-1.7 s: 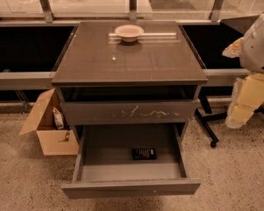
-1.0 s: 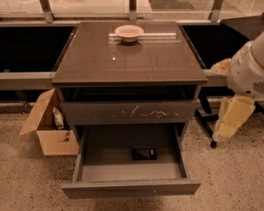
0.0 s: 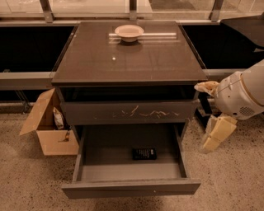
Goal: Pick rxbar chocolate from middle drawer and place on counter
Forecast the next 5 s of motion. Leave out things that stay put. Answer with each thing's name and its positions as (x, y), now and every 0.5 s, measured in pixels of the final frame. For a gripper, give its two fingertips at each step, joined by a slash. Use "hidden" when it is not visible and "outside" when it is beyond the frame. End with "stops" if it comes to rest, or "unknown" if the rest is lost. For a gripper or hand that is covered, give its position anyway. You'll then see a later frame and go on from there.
robot gripper with yellow fingers: (195, 87)/(203, 151) (186, 111)/(196, 169) (177, 126)/(187, 180) (171, 133)/(180, 184) (169, 134)/(179, 182) (167, 134)/(176, 178) (165, 133)/(173, 173) (163, 132)/(169, 169) (159, 131)/(163, 167) (155, 131)/(157, 166) (151, 131)/(150, 165)

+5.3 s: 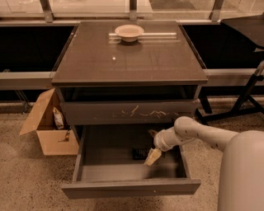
black rxbar chocolate bar: (144, 154) (144, 154) (144, 154) (144, 154) (144, 154) (144, 154) (144, 154) (147, 151) (154, 145) (159, 141) (158, 142)
robot gripper with yellow fingers: (148, 131)/(146, 164) (149, 135)/(146, 167) (148, 137)/(146, 169) (148, 138)/(146, 170) (146, 141)/(144, 166) (143, 146)/(142, 160) (141, 148)/(140, 158) (143, 144)/(143, 156) (150, 138)/(150, 151) (155, 135)/(154, 147) (153, 136)/(154, 148)

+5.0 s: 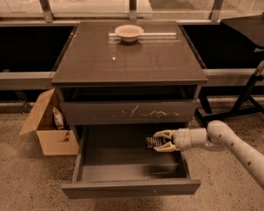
black rxbar chocolate bar: (158, 142) (160, 142) (163, 132) (166, 120) (169, 110) (175, 94) (188, 67) (184, 61) (177, 51) (168, 39) (162, 34)
robot gripper with yellow fingers: (153, 136)/(154, 148) (155, 134)/(157, 148) (158, 125)/(160, 140) (161, 112)/(163, 129) (164, 101)/(165, 118) (170, 85)/(170, 102) (183, 58)/(182, 76) (179, 52)/(178, 69) (173, 42)/(171, 59) (165, 30)/(162, 47) (160, 25)/(156, 42)

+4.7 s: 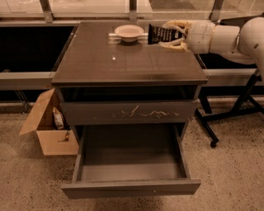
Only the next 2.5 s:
black rxbar chocolate bar: (165, 35) (161, 34) (157, 36) (155, 37) (155, 60) (155, 60)
robot gripper with yellow fingers: (163, 26)/(159, 43) (158, 25)/(155, 41) (155, 28)/(151, 42) (154, 29)/(149, 43) (158, 22)/(146, 52) (171, 12)/(153, 55)

